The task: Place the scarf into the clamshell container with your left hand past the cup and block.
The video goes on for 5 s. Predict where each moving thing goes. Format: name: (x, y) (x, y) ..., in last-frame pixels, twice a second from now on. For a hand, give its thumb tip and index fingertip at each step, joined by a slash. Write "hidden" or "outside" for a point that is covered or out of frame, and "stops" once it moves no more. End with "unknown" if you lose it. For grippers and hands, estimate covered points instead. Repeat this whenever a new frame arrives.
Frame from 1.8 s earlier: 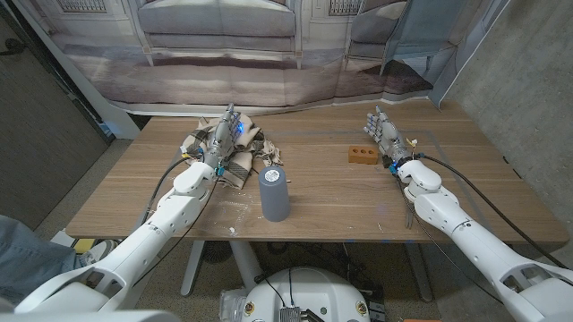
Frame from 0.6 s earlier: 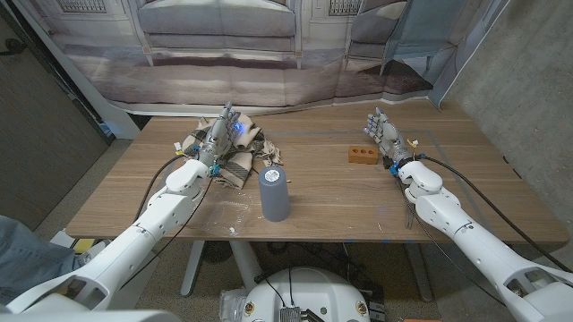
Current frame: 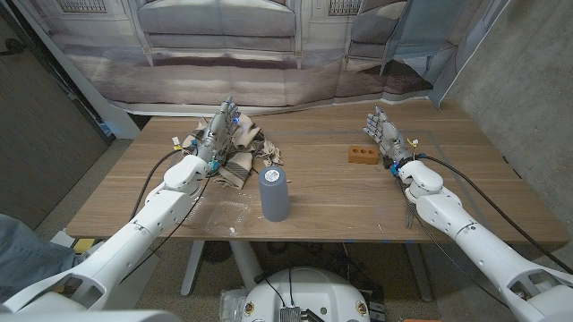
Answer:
left robot hand: (230, 97)/(236, 107) (229, 94)/(234, 105) (228, 93)/(231, 102) (227, 91)/(229, 100) (224, 91)/(224, 99) (221, 90)/(219, 98) (216, 90)/(213, 95) (210, 93)/(204, 95) (205, 95)/(197, 95) stops

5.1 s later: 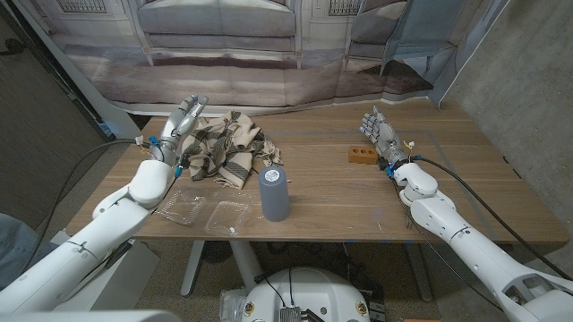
left robot hand: (206, 98)/(194, 96) (209, 102)/(197, 98) (216, 107)/(200, 103) (220, 105)/(204, 99) (224, 104)/(208, 96) (230, 104)/(212, 96) (234, 107)/(214, 97) (237, 111)/(215, 99) (239, 115)/(217, 101) (240, 118)/(216, 102) (241, 121)/(213, 101)

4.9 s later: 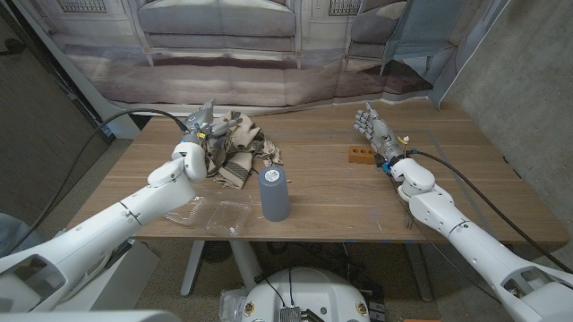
left robot hand: (241, 120)/(213, 100) (241, 123)/(214, 102) (242, 127)/(215, 106) (244, 135)/(218, 112) (247, 142)/(222, 120) (250, 145)/(225, 125) (254, 147)/(229, 129) (254, 150)/(231, 132) (252, 152)/(232, 133) (251, 152)/(234, 134) (251, 150)/(237, 135)

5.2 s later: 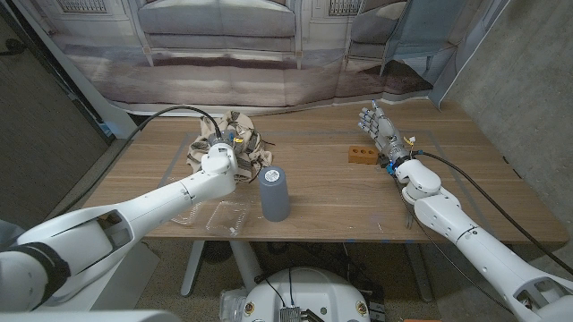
beige plaid scarf: (228, 148) (228, 148) (228, 149) (228, 150) (229, 150) (233, 151) (234, 150) (233, 146) (232, 142) (229, 138) (224, 133)
left robot hand: (251, 148)/(238, 135) (251, 145)/(241, 134) (252, 141)/(243, 133) (251, 139)/(244, 133) (251, 138)/(244, 132) (249, 135)/(245, 130) (248, 132)/(245, 126) (246, 129)/(245, 121) (243, 126)/(244, 116) (238, 123)/(240, 110) (233, 119)/(237, 105)
right robot hand: (373, 101)/(363, 109) (374, 100)/(363, 108) (375, 99)/(364, 107) (378, 97)/(367, 106) (381, 96)/(370, 105) (383, 96)/(371, 104) (384, 96)/(371, 104) (382, 97)/(369, 105) (380, 98)/(367, 106) (376, 97)/(363, 104) (374, 95)/(361, 103)

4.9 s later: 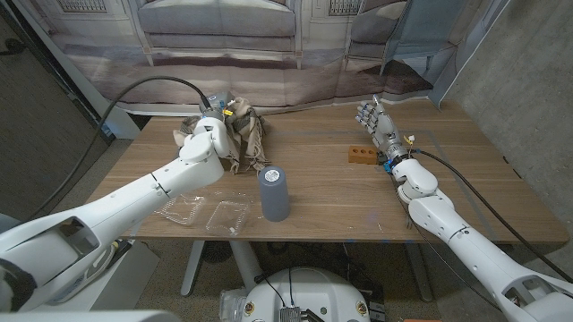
beige plaid scarf: (225, 133) (222, 131) (219, 129) (215, 128) (212, 124) (211, 121) (210, 119) (209, 117) (212, 121) (216, 124) (219, 128)
left robot hand: (234, 120)/(237, 106) (229, 117)/(233, 102) (224, 114)/(229, 99) (219, 113)/(225, 97) (215, 109)/(221, 93) (211, 107)/(217, 90) (208, 106)/(214, 88) (204, 106)/(210, 86) (207, 109)/(214, 89) (210, 112)/(218, 91) (213, 115)/(221, 94)

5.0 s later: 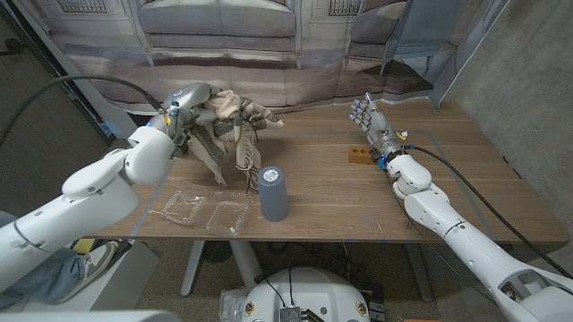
beige plaid scarf: (219, 128) (220, 133) (221, 139) (221, 144) (220, 150) (218, 155) (217, 161) (215, 167) (213, 174) (211, 180) (209, 187)
left robot hand: (213, 115)/(221, 94) (213, 120)/(222, 99) (214, 125)/(223, 104) (214, 131)/(224, 109) (211, 136)/(220, 114) (207, 142)/(217, 119) (205, 148)/(214, 125) (203, 156)/(211, 131) (201, 163)/(209, 138) (199, 170)/(207, 145) (198, 178)/(205, 152)

